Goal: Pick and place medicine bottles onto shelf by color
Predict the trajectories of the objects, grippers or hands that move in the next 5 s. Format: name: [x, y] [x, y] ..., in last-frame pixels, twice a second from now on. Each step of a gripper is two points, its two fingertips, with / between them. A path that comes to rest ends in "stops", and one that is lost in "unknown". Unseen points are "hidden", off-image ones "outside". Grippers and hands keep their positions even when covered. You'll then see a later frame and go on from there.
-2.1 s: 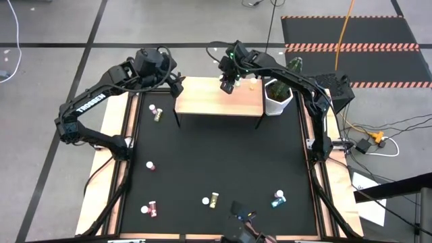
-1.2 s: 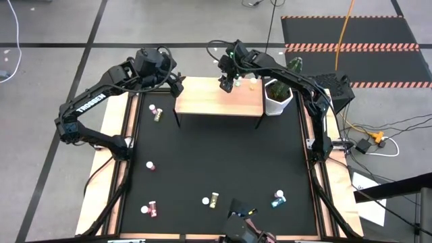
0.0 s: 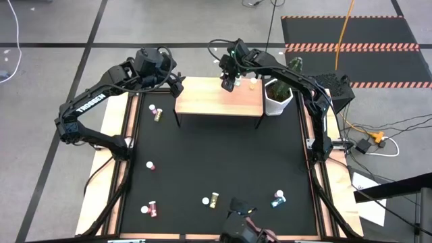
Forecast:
left gripper: [182, 76]/[186, 78] [182, 76]/[186, 78] [182, 76]/[186, 78] [181, 77]/[185, 80] [193, 107]/[198, 114] [208, 143]/[216, 155] [204, 156]/[213, 167] [191, 163]/[198, 173] [180, 155]/[182, 166] [173, 148]/[174, 161] [162, 150]/[161, 163]
right gripper: [223, 75]/[219, 79] [222, 76]/[218, 81] [223, 65]/[218, 75] [240, 78]/[235, 89] [246, 123]/[244, 134] [248, 175]/[249, 186] [251, 185]/[252, 194] [257, 184]/[257, 191] [261, 191]/[261, 202] [244, 202]/[249, 212] [220, 184]/[221, 192]

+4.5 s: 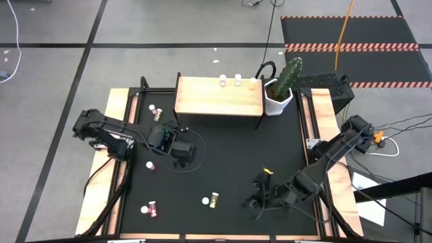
left gripper: [173, 148]/[174, 161] [162, 150]/[161, 163] [154, 152]/[151, 164] [151, 157]/[146, 169] [147, 165]/[139, 174] [149, 168]/[139, 178] [152, 171]/[142, 182] [155, 171]/[146, 182] [153, 171]/[144, 183] [162, 166]/[162, 177] [166, 164]/[172, 176]
right gripper: [244, 202]/[249, 212] [220, 184]/[221, 192] [195, 171]/[193, 178] [173, 175]/[176, 185] [164, 178]/[166, 190] [164, 171]/[163, 185] [166, 173]/[167, 186] [167, 169]/[166, 178] [185, 155]/[184, 162] [205, 159]/[203, 166] [221, 163]/[219, 170]

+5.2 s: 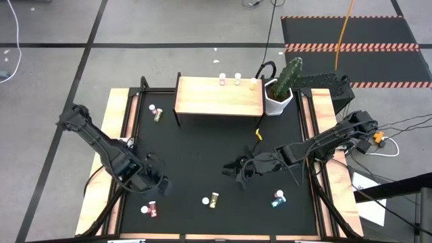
red bottle with white cap: [146, 210] [146, 210] [146, 210] [146, 210] [146, 210] [146, 210] [154, 203] [173, 185] [192, 167] [205, 158] [209, 163]
left gripper: [161, 170]/[163, 183] [147, 187]/[151, 201] [138, 195]/[141, 210] [138, 196]/[139, 211] [140, 200]/[141, 215] [144, 204]/[144, 215] [154, 199]/[154, 207] [173, 181]/[174, 189] [193, 164]/[194, 170] [206, 156]/[208, 162] [210, 161]/[210, 169]
right gripper: [223, 166]/[221, 173] [233, 179]/[234, 187] [242, 177]/[242, 186] [239, 173]/[238, 181] [236, 171]/[235, 179] [234, 167]/[232, 175] [231, 165]/[230, 173] [229, 165]/[228, 172] [227, 164]/[225, 172] [227, 163]/[225, 171] [229, 161]/[228, 169]

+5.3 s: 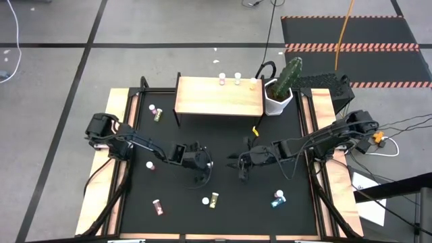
red bottle with white cap: [210, 164] [210, 164] [210, 164] [210, 164] [210, 163] [207, 159] [204, 126] [202, 94] [200, 75] stops
left gripper: [210, 159]/[210, 172] [187, 152]/[186, 167] [173, 150]/[171, 165] [173, 150]/[171, 165] [173, 150]/[171, 165] [171, 150]/[169, 165] [171, 139]/[171, 152] [170, 129]/[173, 140] [170, 123]/[175, 133] [171, 125]/[176, 134] [172, 126]/[177, 136]
right gripper: [227, 157]/[226, 165] [207, 154]/[208, 167] [209, 159]/[209, 170] [209, 161]/[210, 169] [209, 159]/[210, 166] [207, 155]/[207, 161] [204, 122]/[203, 129] [201, 90]/[199, 96] [200, 71]/[197, 76] stops

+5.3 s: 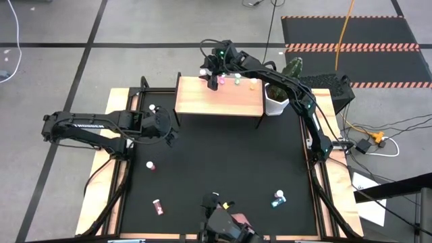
left gripper: [173, 127]/[178, 136] [173, 133]/[177, 143] [172, 139]/[176, 150] [174, 144]/[177, 157] [177, 150]/[179, 163] [177, 157]/[180, 168] [177, 162]/[180, 171] stops
right gripper: [202, 72]/[198, 77] [203, 93]/[201, 101] [205, 114]/[204, 126] [221, 147]/[221, 160] [221, 177]/[224, 189] [209, 188]/[214, 198] [208, 194]/[212, 205] [209, 196]/[213, 206] [208, 194]/[216, 201] stops

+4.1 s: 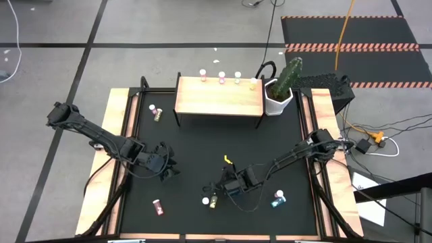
yellow bottle with white cap: [214, 200] [214, 200] [214, 200] [216, 197] [212, 165] [212, 148] [216, 144] stops
left gripper: [177, 163]/[180, 172] [177, 162]/[180, 171] [177, 161]/[180, 171] [177, 162]/[180, 171] [187, 160]/[187, 171] [198, 146]/[197, 160] [215, 140]/[216, 154] [220, 142]/[221, 150] stops
right gripper: [207, 193]/[217, 200] [208, 194]/[217, 200] [208, 196]/[217, 200] [212, 192]/[220, 195] [210, 162]/[212, 168] [211, 144]/[210, 151] [215, 140]/[214, 147] [218, 139]/[217, 147] [218, 136]/[219, 148] [219, 132]/[220, 148] [217, 136]/[220, 149]

